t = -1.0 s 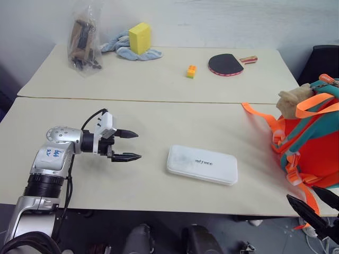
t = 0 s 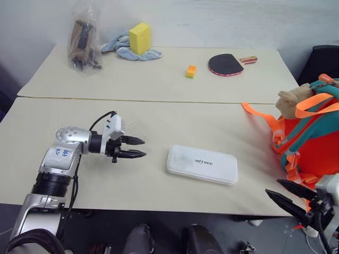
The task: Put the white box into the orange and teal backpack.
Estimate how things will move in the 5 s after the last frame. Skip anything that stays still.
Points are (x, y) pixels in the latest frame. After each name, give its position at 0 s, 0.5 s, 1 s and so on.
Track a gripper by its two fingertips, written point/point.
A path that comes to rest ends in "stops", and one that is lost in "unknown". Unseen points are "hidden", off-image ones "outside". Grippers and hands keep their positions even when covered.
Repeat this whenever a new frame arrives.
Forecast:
white box: (202, 165) (202, 165) (203, 164) (201, 163) (198, 162) (198, 163) (200, 162) (200, 160) (199, 153) (189, 131) (184, 117)
orange and teal backpack: (320, 135) (320, 135) (320, 135) (320, 135) (320, 135) (320, 135) (324, 138) (326, 139) (324, 138) (323, 137) (322, 134)
beige plush zipper charm: (294, 102) (294, 102) (294, 102) (294, 102) (294, 102) (294, 102) (298, 104) (301, 105) (299, 104) (298, 103) (300, 97)
left gripper: (145, 142)/(147, 154) (161, 153)/(161, 158) (168, 160)/(168, 163) (168, 161)/(167, 164) (164, 162)/(163, 165) (163, 160)/(161, 162) (177, 157)/(174, 159) (193, 155)/(190, 158) (190, 150)/(187, 154) (180, 131)/(178, 136) (176, 118)/(175, 123)
right gripper: (265, 189)/(276, 180) (248, 177)/(252, 173) (236, 164)/(238, 162) (233, 162)/(234, 160) (232, 164)/(233, 161) (234, 164)/(235, 161) (232, 165)/(233, 162) (230, 166)/(231, 164) (240, 168)/(245, 165) (281, 168)/(300, 162) (286, 138)/(301, 135)

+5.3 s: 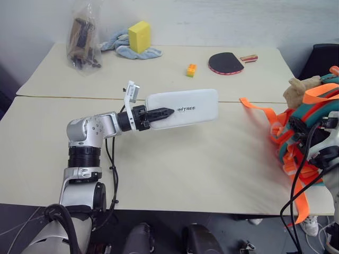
white box: (182, 109) (162, 90) (170, 74) (183, 85) (214, 106) (239, 121) hidden hidden hidden hidden hidden
orange and teal backpack: (321, 132) (286, 125) (260, 128) (259, 128) (258, 129) (252, 129) (248, 128) (247, 127) (246, 126) (243, 126) (242, 122)
beige plush zipper charm: (301, 94) (241, 105) (223, 123) (229, 127) (226, 130) (216, 131) (213, 127) (215, 124) (216, 120) (176, 98) (171, 134)
left gripper: (174, 111)/(173, 115) (157, 93)/(155, 98) (156, 82)/(155, 88) (166, 92)/(165, 92) (199, 112)/(200, 108) (213, 123)/(214, 110) (186, 114)/(190, 92) (206, 122)/(208, 106) (218, 126)/(219, 116) (173, 102)/(175, 92) (171, 138)/(172, 132)
right gripper: (289, 120)/(301, 119) (237, 129)/(247, 129) (244, 150)/(251, 145) (254, 153)/(260, 147) (245, 151)/(252, 146) (233, 152)/(240, 147) (231, 153)/(238, 148) (227, 151)/(235, 146) (225, 149)/(233, 145) (229, 151)/(237, 147) (236, 143)/(244, 139)

